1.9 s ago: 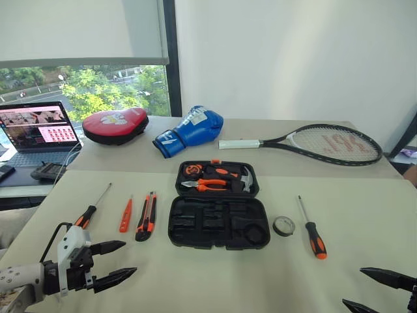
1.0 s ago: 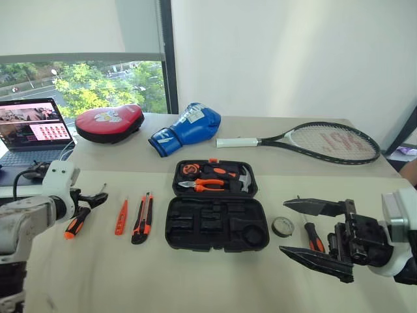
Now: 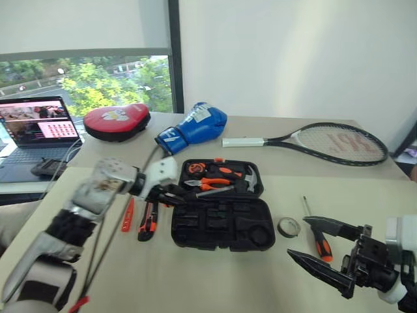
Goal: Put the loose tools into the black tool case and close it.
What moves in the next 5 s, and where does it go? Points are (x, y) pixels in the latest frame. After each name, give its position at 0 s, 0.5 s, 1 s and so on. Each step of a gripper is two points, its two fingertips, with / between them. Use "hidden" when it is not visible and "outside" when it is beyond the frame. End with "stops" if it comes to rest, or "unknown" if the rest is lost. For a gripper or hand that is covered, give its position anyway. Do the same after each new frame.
black and orange screwdriver: (190, 196) (199, 204) (202, 202) (205, 200) (207, 201) (206, 204) (205, 203) (202, 202) (199, 201) (197, 201) (194, 203)
black and orange screwdriver: (319, 235) (316, 233) (318, 234) (320, 234) (320, 236) (319, 237) (318, 235) (313, 219) (269, 203) (238, 201) (234, 208)
black tool case: (223, 207) (220, 206) (221, 205) (223, 204) (224, 205) (223, 206) (222, 205) (220, 205) (217, 204) (216, 204) (213, 206)
left gripper: (190, 194)/(186, 202) (202, 202)/(199, 207) (207, 199)/(204, 203) (211, 196)/(209, 199) (213, 198)/(212, 202) (216, 200)/(216, 206) (210, 204)/(213, 228) (209, 200)/(217, 227) (178, 201)/(184, 226) (154, 201)/(159, 226) (152, 201)/(160, 225)
right gripper: (302, 218)/(287, 250) (317, 233)/(296, 265) (318, 230)/(296, 262) (320, 227)/(297, 259) (318, 224)/(295, 256) (324, 213)/(297, 233) (331, 210)/(306, 230) (322, 210)/(307, 223) (266, 201)/(262, 208) (230, 195)/(230, 201) (227, 195)/(227, 200)

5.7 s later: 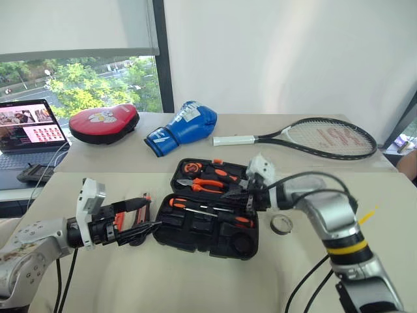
orange voltage tester pen: (120, 218) (119, 218) (121, 220) (121, 217) (131, 210) (184, 202) (191, 210) (196, 217) stops
orange and black utility knife: (141, 220) (139, 223) (141, 221) (143, 220) (148, 218) (147, 218) (148, 218) stops
black tool case: (208, 209) (205, 211) (208, 212) (210, 211) (214, 211) stops
left gripper: (150, 201)/(162, 223) (146, 199)/(160, 218) (125, 206)/(143, 214) (110, 225)/(125, 224) (124, 219)/(131, 220) (166, 202)/(167, 212) (175, 206)/(174, 215) (183, 210)/(180, 218) (188, 207)/(186, 214) (193, 205)/(192, 209) (198, 206)/(197, 210)
right gripper: (222, 194)/(222, 198) (216, 213)/(216, 217) (225, 209)/(221, 225) (244, 197)/(237, 232) (251, 201)/(244, 236) (262, 207)/(252, 243) (276, 219)/(263, 255) (286, 226)/(272, 263) (284, 225)/(270, 262) (283, 224)/(269, 260) (282, 223)/(268, 259)

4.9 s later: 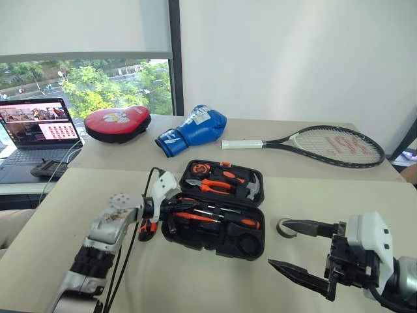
orange and black utility knife: (150, 217) (152, 218) (149, 218) (151, 217) (152, 217) (151, 217) (150, 218) (151, 217) (151, 216) (164, 212) (195, 216)
left gripper: (197, 203)/(196, 206) (202, 220)/(201, 224) (199, 218)/(198, 222) (156, 188)/(157, 191) (163, 191)/(177, 195) (180, 204)/(181, 207) (181, 214)/(181, 219) (162, 218)/(171, 220) (143, 221)/(162, 221) (156, 215)/(164, 221) (181, 209)/(180, 226)
right gripper: (281, 223)/(268, 260) (282, 223)/(268, 258) (283, 224)/(268, 261) (280, 215)/(266, 248) (274, 215)/(262, 250) (276, 217)/(263, 251) (278, 218)/(264, 252) (274, 215)/(262, 250) (270, 213)/(260, 248) (273, 214)/(262, 249) (279, 218)/(267, 253)

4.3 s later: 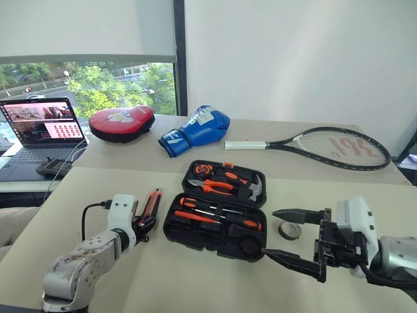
orange and black utility knife: (149, 213) (187, 212) (197, 228) (197, 234) (197, 235) (201, 236) (199, 237) (201, 239) (201, 239) (200, 238) (198, 237)
left gripper: (143, 220)/(156, 220) (175, 208)/(176, 223) (180, 220)/(178, 233) (188, 212)/(183, 238) (205, 209)/(201, 215) (202, 221)/(201, 224) (202, 221)/(201, 224) (194, 227)/(193, 230) (196, 226)/(195, 229) (192, 217)/(193, 236) (188, 212)/(192, 246)
right gripper: (272, 213)/(261, 248) (275, 215)/(263, 250) (288, 226)/(275, 262) (292, 228)/(279, 264) (291, 226)/(277, 262) (293, 228)/(278, 265) (287, 226)/(274, 263) (284, 224)/(271, 260) (285, 223)/(271, 255) (293, 223)/(276, 249) (294, 220)/(275, 238)

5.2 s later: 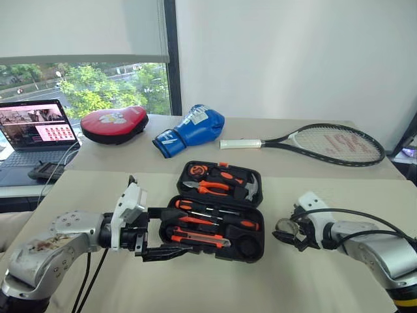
roll of black tape: (287, 229) (286, 228) (270, 224) (249, 234) (248, 242) stops
left gripper: (188, 213)/(193, 248) (190, 212)/(194, 245) (189, 212)/(194, 245) (186, 212)/(191, 244) (184, 214)/(190, 246) (183, 214)/(189, 245) (181, 210)/(188, 239) (180, 200)/(189, 226) (182, 193)/(192, 213) (182, 195)/(192, 214) (177, 177)/(191, 188)
right gripper: (291, 218)/(272, 233) (291, 218)/(274, 235) (274, 216)/(260, 231) (251, 225)/(241, 243) (251, 232)/(243, 252) (247, 231)/(241, 253) (229, 237)/(226, 240) (231, 239)/(229, 241) (238, 233)/(237, 236) (239, 242)/(237, 245) (246, 205)/(233, 218)

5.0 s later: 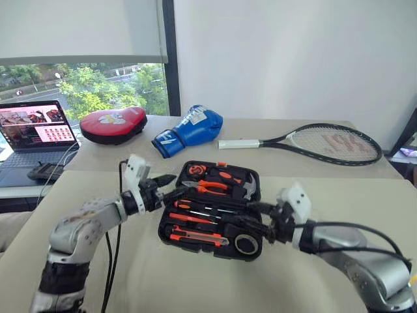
black and orange screwdriver: (196, 207) (194, 207) (198, 205) (208, 197) (207, 210) hidden hidden hidden hidden hidden hidden
black and orange screwdriver: (232, 221) (231, 221) (236, 217) (243, 205) (246, 223) hidden hidden hidden hidden hidden hidden
orange voltage tester pen: (191, 219) (188, 220) (194, 218) (206, 210) (204, 222) hidden hidden hidden hidden hidden hidden
orange and black utility knife: (196, 237) (194, 239) (201, 235) (213, 226) (209, 240) hidden hidden hidden hidden hidden hidden
roll of black tape: (246, 245) (246, 246) (251, 239) (263, 226) (263, 248) hidden hidden hidden hidden hidden hidden
black tool case: (213, 212) (212, 212) (216, 207) (228, 189) (228, 219) (228, 232) (224, 213) (220, 198) (219, 195) stops
left gripper: (177, 177)/(191, 188) (178, 173)/(183, 176) (180, 173)/(181, 177) (184, 164)/(184, 168) (178, 188)/(181, 195) (164, 197)/(166, 201) (173, 191)/(174, 193) (197, 187)/(199, 202) (207, 191)/(209, 213) (209, 196)/(210, 219) (210, 199)/(212, 223)
right gripper: (246, 205)/(233, 218) (259, 188)/(256, 192) (259, 186)/(257, 190) (269, 173)/(267, 176) (286, 200)/(280, 212) (274, 258)/(271, 265) (263, 231)/(259, 236) (261, 205)/(252, 216) (256, 205)/(244, 217) (250, 209)/(238, 218) (244, 211)/(234, 217)

